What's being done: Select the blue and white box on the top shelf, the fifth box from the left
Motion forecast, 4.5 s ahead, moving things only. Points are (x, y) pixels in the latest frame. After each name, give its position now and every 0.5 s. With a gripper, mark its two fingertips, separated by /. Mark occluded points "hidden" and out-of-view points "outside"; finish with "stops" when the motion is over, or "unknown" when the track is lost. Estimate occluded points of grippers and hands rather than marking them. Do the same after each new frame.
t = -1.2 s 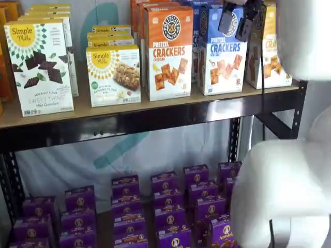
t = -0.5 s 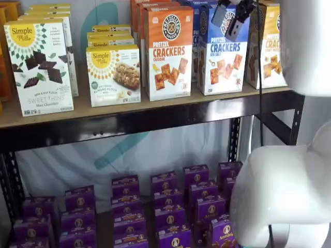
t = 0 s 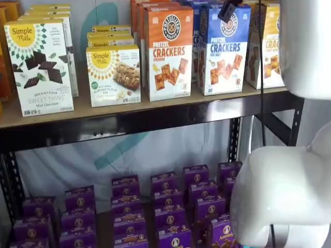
robot gripper: (220, 16)/(224, 20) (223, 8)/(228, 12) (223, 10)/(228, 15) (223, 15)/(229, 21) (224, 18)/(231, 26) (227, 22)/(234, 29) (226, 25)/(232, 32) (225, 27)/(230, 33) (225, 25)/(231, 32) (229, 21)/(235, 27)

